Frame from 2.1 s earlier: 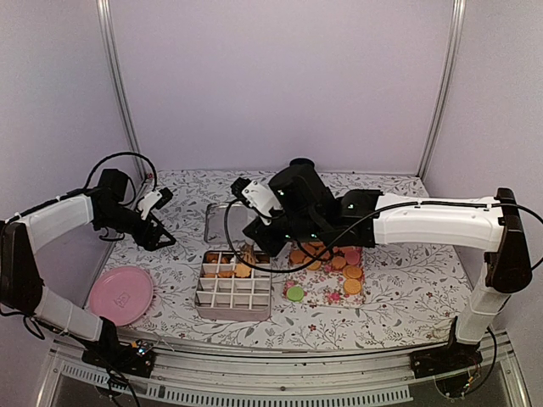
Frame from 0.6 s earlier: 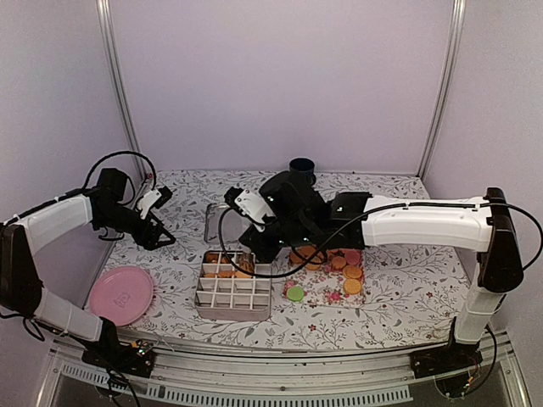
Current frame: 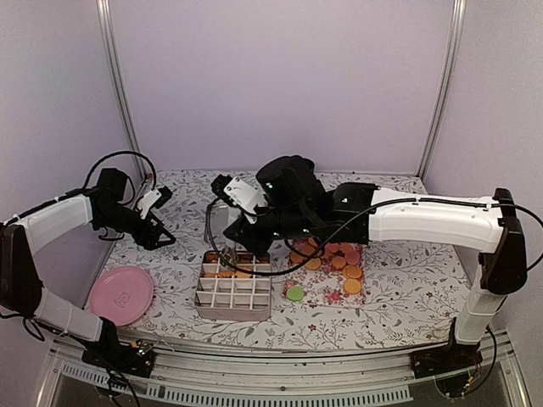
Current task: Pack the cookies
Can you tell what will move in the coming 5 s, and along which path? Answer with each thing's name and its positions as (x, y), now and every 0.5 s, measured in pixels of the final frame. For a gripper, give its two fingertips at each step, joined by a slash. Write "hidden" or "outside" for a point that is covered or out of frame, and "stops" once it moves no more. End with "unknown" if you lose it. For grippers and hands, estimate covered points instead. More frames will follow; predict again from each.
metal tongs with white handle: (231, 236) (220, 247) (220, 246) (223, 237) (229, 230) (231, 235) (230, 234) (228, 231) stops
robot's left gripper: (163, 227)/(174, 241) (162, 225)/(174, 240) (162, 225)/(174, 240) (162, 226)/(174, 240) (163, 230)/(174, 244) (163, 230)/(175, 244) (166, 235)/(176, 249) (175, 254)/(185, 271) stops
robot's right gripper: (225, 235)/(231, 227) (210, 249)/(215, 240) (212, 247)/(217, 239) (214, 236)/(220, 226) (218, 231)/(225, 219) (220, 236)/(227, 224) (216, 234)/(220, 227) (218, 228)/(223, 222) (222, 227)/(229, 223) (226, 224)/(233, 220) (225, 221)/(239, 214)

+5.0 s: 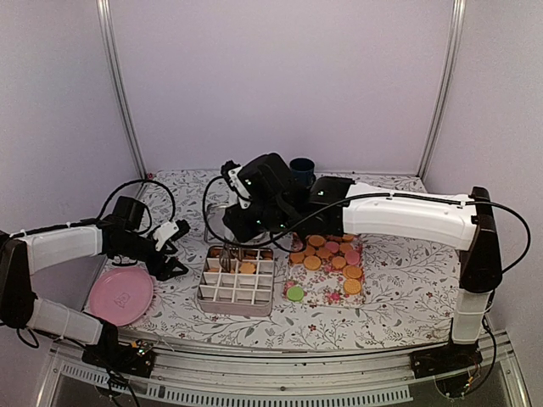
metal tongs with white handle: (232, 229) (229, 230) (231, 229) (231, 229) (230, 228) (232, 225) (242, 226) (272, 231) (300, 241) (304, 255) (303, 256)
robot's left gripper: (177, 252)/(187, 271) (176, 252)/(187, 271) (179, 252)/(189, 272) (189, 261)/(197, 281) (190, 261)/(198, 282) (187, 260)/(195, 280) (187, 260)/(195, 281) (187, 257)/(195, 279) stops
robot's right gripper: (226, 220)/(239, 214) (223, 220)/(235, 214) (230, 220)/(238, 216) (226, 223)/(236, 217) (225, 214)/(232, 211) (229, 221)/(235, 218) (226, 213)/(232, 210) (274, 219)/(283, 215) (298, 240)/(308, 235) (298, 245)/(311, 239) (298, 252)/(311, 245)

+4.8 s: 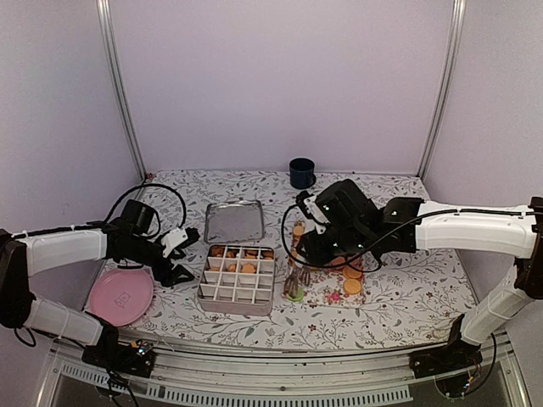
metal tongs with white handle: (303, 256) (302, 256) (303, 255) (301, 254) (300, 253) (294, 239) (279, 210) (276, 217) (274, 224) (298, 221) (337, 220)
green cookie: (294, 293) (294, 293) (292, 293) (291, 293) (291, 292) (285, 279) (267, 252) (266, 259) (266, 265) stops
robot's right gripper: (297, 249)/(311, 243) (297, 250)/(306, 246) (299, 243)/(307, 240) (298, 245)/(305, 242) (295, 245)/(302, 242) (292, 227)/(299, 224) (269, 205)/(276, 202) (266, 217)/(273, 213) (263, 220)/(273, 214) (280, 209)/(291, 204) (336, 213)/(349, 209)

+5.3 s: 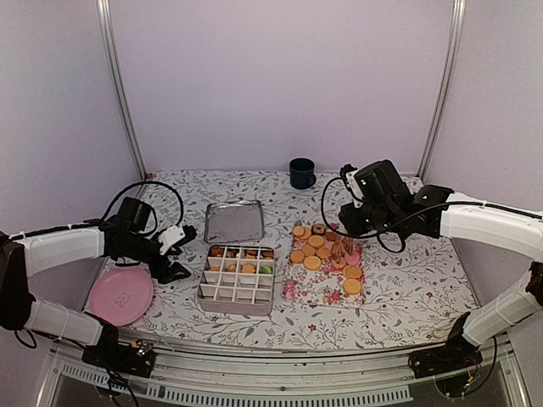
metal tongs with white handle: (350, 227) (343, 229) (347, 231) (311, 212) (214, 219) (208, 232) (210, 239) (211, 240) (258, 215) (296, 216) (327, 216)
orange cookie: (339, 262) (339, 261) (339, 260) (301, 244) (207, 255) (203, 266) (210, 274) (209, 280) (208, 281) (211, 284) (213, 286)
robot's left gripper: (180, 253)/(189, 275) (180, 253)/(189, 275) (180, 253)/(189, 275) (178, 252)/(187, 273) (166, 250)/(177, 270) (166, 252)/(176, 272) (166, 252)/(177, 272) (169, 252)/(178, 273) (186, 261)/(193, 282) (201, 273)/(205, 296) (183, 266)/(190, 288)
robot's right gripper: (341, 216)/(353, 212) (336, 222)/(348, 218) (343, 226)/(348, 224) (307, 193)/(313, 190) (208, 219)/(214, 216) (203, 227)/(208, 223) (207, 234)/(213, 230) (205, 235)/(216, 227) (270, 198)/(281, 193) (331, 209)/(342, 206) (323, 208)/(334, 205)

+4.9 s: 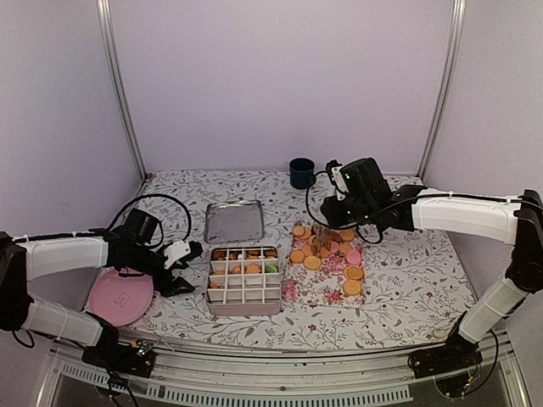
metal tongs with white handle: (327, 216) (329, 217) (331, 218) (335, 216) (340, 212) (338, 217) (339, 216) (341, 215) (336, 208) (286, 202) (240, 242)
orange cookie: (323, 253) (324, 252) (326, 252) (331, 250) (333, 250) (333, 250) (334, 248) (336, 246) (328, 241) (275, 240) (236, 283)
robot's left gripper: (187, 268)/(193, 290) (182, 264)/(188, 286) (183, 261)/(190, 282) (182, 260)/(189, 281) (182, 260)/(189, 281) (182, 260)/(189, 281) stops
robot's right gripper: (323, 209)/(334, 206) (324, 208)/(336, 205) (326, 209)/(337, 206) (329, 209)/(335, 207) (336, 202)/(348, 199) (332, 205)/(344, 202) (333, 210)/(345, 208) (337, 204)/(343, 203) (338, 201)/(344, 200) (276, 187)/(282, 184) (234, 233)/(240, 229)

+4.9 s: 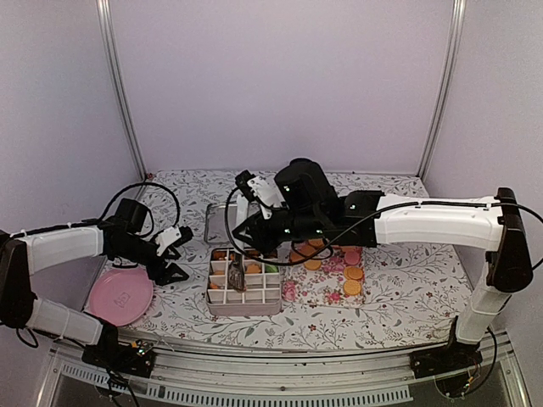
metal tongs with white handle: (240, 242) (236, 241) (235, 240) (237, 239) (252, 216) (267, 220) (310, 203) (304, 220) (301, 223) (289, 214) (257, 242)
orange cookie: (297, 256) (297, 256) (297, 256) (297, 256) (297, 256) (297, 256) (297, 256) (297, 256) (296, 256) (282, 250) (258, 279)
robot's right gripper: (235, 233)/(240, 229) (232, 228)/(237, 225) (229, 232)/(237, 227) (231, 229)/(241, 223) (237, 211)/(246, 206) (266, 199)/(276, 195) (306, 196)/(316, 193) (299, 211)/(309, 207) (300, 218)/(305, 216) (283, 206)/(289, 203) (250, 238)/(256, 234)

